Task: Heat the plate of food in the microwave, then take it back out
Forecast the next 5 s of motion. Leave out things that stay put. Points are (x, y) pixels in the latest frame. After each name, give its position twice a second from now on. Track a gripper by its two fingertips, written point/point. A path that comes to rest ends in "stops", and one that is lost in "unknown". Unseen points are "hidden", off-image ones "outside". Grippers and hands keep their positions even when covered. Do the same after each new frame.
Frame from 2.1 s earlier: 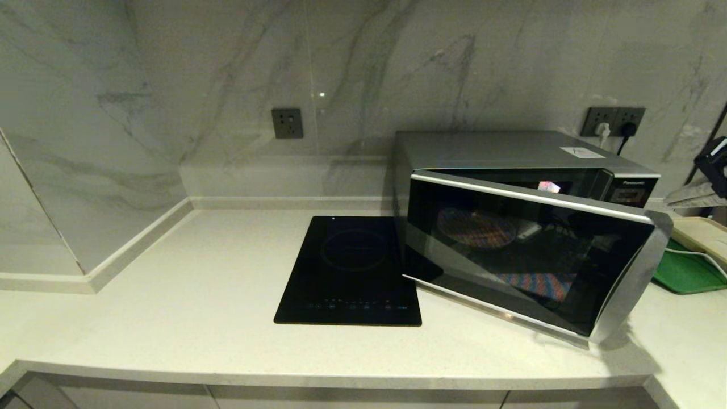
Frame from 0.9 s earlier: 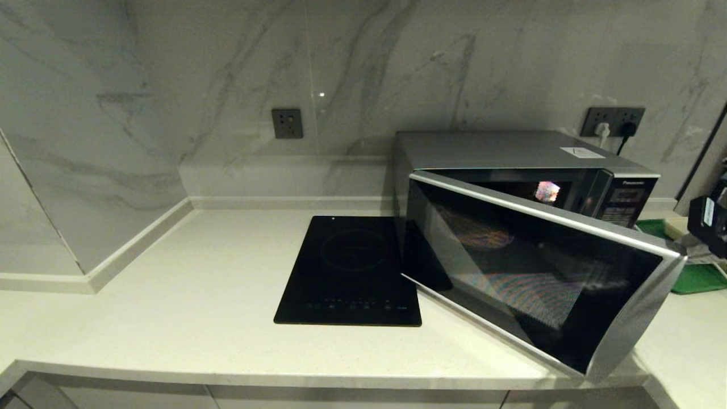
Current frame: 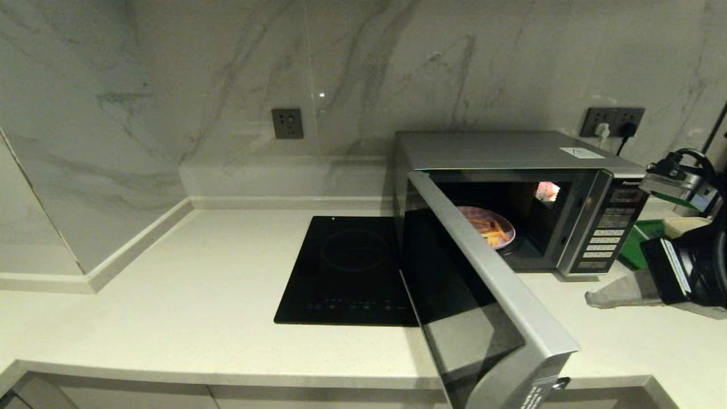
microwave door: (470, 291) (423, 291) (448, 292) (425, 291) stops
robot's right gripper: (591, 296)/(592, 296) (565, 307)/(567, 307) (493, 301)/(495, 301) (480, 311)/(481, 311) (493, 274)/(494, 274) (543, 226)/(552, 233) (519, 225)/(547, 253) (504, 227)/(535, 259) (500, 233)/(531, 265) (497, 236)/(527, 267) (500, 241)/(529, 272)

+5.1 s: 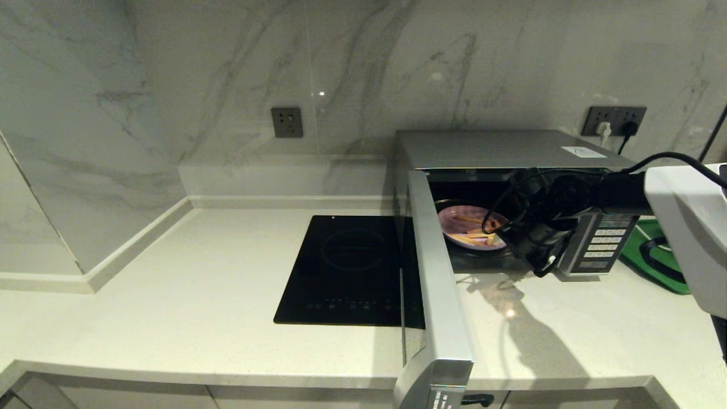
purple plate of fries: (475, 227) (476, 229) (477, 229) (477, 230) (478, 231) (480, 231) (482, 235) (482, 239) (482, 227) (491, 223) (578, 265)
robot's right gripper: (500, 242)/(529, 273) (500, 245)/(530, 276) (503, 243)/(533, 274) (503, 245)/(533, 276) (503, 247)/(534, 278) (505, 248)/(533, 276) (517, 258)/(522, 262) (519, 258)/(520, 259) (518, 243)/(519, 244) (530, 239)/(531, 240) (585, 271)/(586, 272)

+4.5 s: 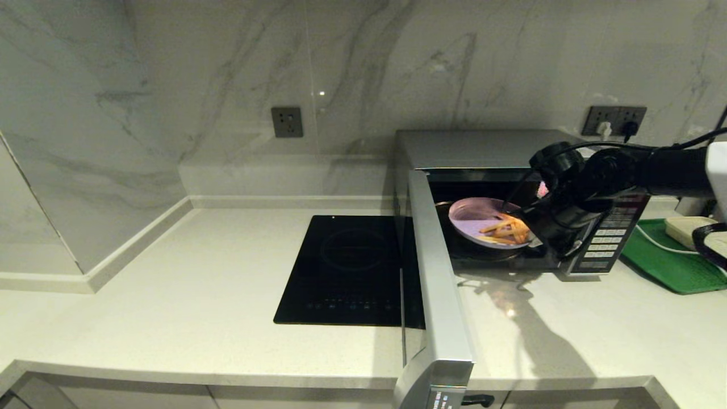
purple plate of fries: (492, 223) (584, 268) (677, 314) (698, 324) (719, 334) (726, 342) stops
robot's right gripper: (532, 240)/(533, 241) (591, 274)/(592, 275) outside outside outside outside outside outside outside outside outside

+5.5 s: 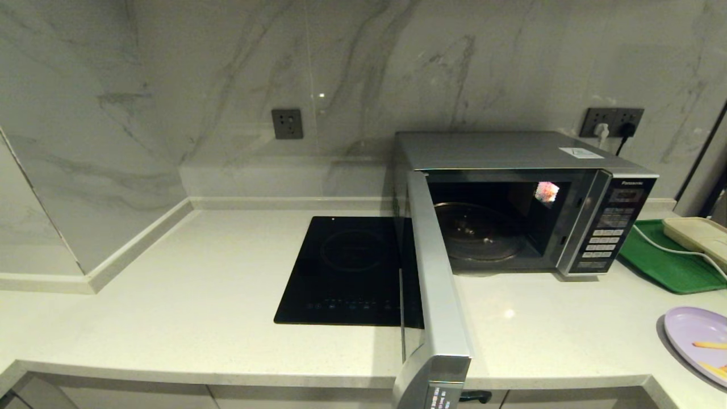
microwave door: (429, 291) (430, 291) (432, 291) (432, 291) (432, 291) (434, 291) (472, 290) (493, 272) (508, 247) (510, 231) (512, 230)
robot's right gripper: outside (701, 207)/(703, 208) (552, 185)/(554, 185) (479, 218)/(481, 218) (425, 249)/(427, 249) (413, 270)/(415, 270) (451, 259)/(453, 259) (505, 253)/(507, 253) (568, 225)/(569, 226) (617, 202)/(618, 203) (628, 200)/(630, 201)

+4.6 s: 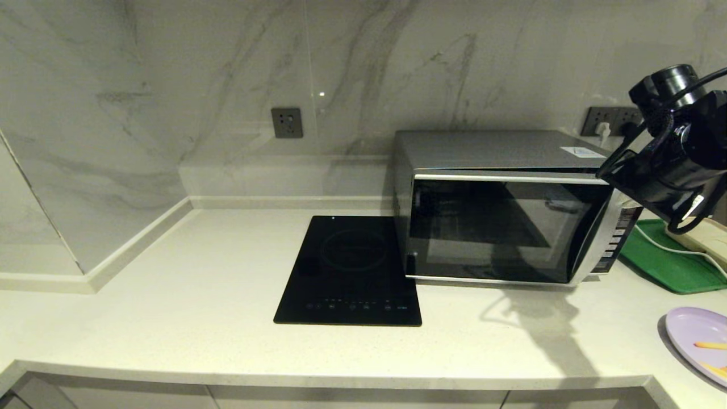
robot's right gripper: (621, 201)/(622, 202) (627, 200)/(629, 200) (616, 197)/(617, 198) (603, 191)/(605, 191) (604, 190)/(605, 191) (598, 182)/(599, 183) (602, 177)/(603, 178) (560, 181)/(561, 182) (489, 185)/(490, 185) (458, 188)/(460, 189) (444, 193)/(445, 193)

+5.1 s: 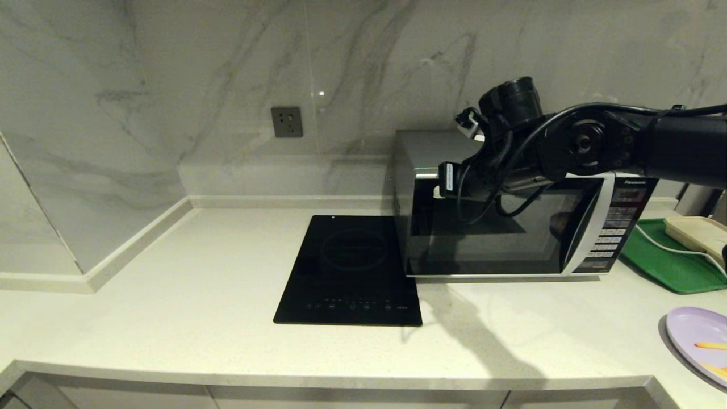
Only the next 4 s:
robot's right gripper: (439, 191)/(440, 191) (431, 183)/(432, 183) (428, 182)/(429, 183) (441, 183)/(442, 184) (567, 178)/(569, 178) outside outside outside outside

